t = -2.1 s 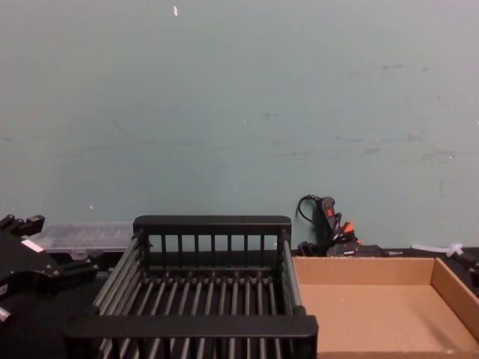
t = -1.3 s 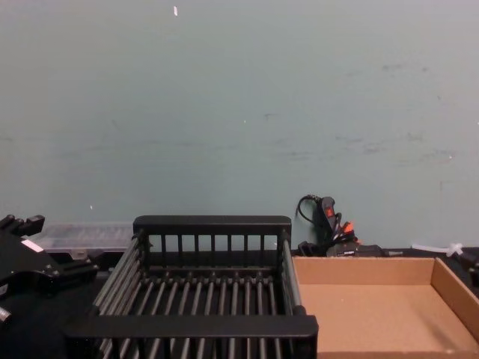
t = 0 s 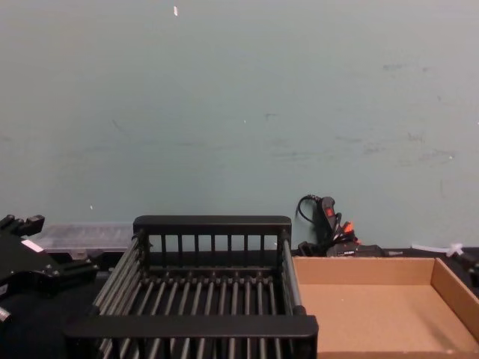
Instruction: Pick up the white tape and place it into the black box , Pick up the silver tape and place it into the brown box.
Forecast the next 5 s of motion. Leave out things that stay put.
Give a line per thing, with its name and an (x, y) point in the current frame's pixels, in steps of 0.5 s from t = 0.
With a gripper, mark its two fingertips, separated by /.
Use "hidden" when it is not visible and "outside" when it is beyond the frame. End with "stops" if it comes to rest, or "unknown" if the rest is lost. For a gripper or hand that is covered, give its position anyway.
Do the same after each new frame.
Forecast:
right gripper: (458, 260)/(478, 248) (454, 261)/(478, 250) (448, 269)/(478, 257) outside outside outside outside outside outside outside outside

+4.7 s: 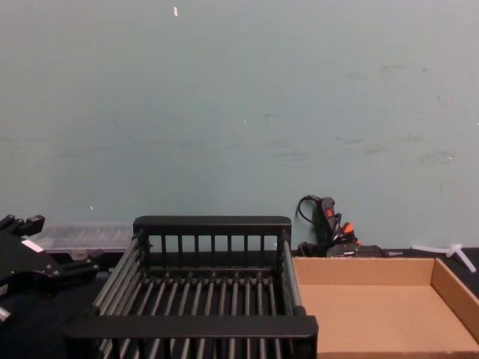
silver tape roll: hidden hidden hidden (447, 334) (422, 270) (401, 258) (388, 280) (390, 293) (392, 306) stops
right gripper: outside outside outside (454, 310)/(464, 302) (432, 249)/(443, 244) (409, 239)/(419, 235) (394, 261)/(405, 256) (387, 267)/(408, 260) (379, 273)/(410, 263) (373, 275)/(415, 263) (369, 275)/(421, 260)

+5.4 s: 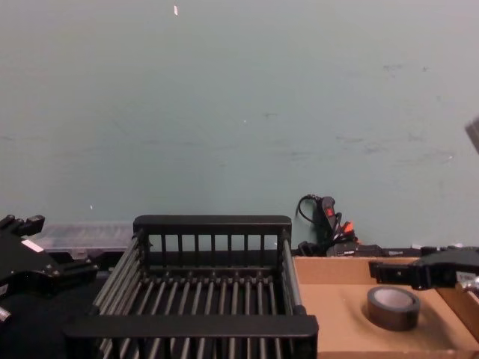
right gripper: (370, 269)/(422, 254) (374, 262)/(426, 242) (372, 307)/(421, 271) outside outside outside outside outside outside outside outside

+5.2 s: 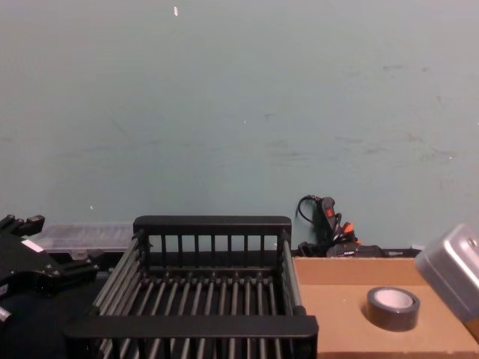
white tape roll: hidden hidden hidden (294, 342) (278, 266) (250, 219) (230, 229) (232, 261) (236, 302) (237, 318) (237, 318)
right gripper: outside outside outside (318, 318)/(327, 306) (299, 237)/(307, 229) (271, 198)/(280, 193) (251, 210)/(260, 206) (250, 235)/(261, 230) (245, 238)/(266, 229) (235, 242)/(273, 226) (229, 244)/(278, 224)

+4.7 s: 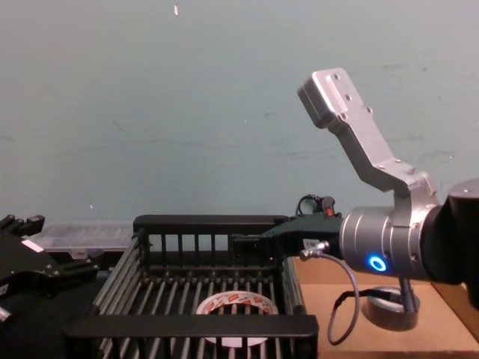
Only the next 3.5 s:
right gripper: (231, 243)/(276, 225) (228, 244)/(279, 224) (284, 222)/(338, 207) (341, 201)/(397, 189) (390, 191)/(447, 183) (402, 229)/(461, 218) (410, 250)/(469, 239) (411, 248)/(469, 237)

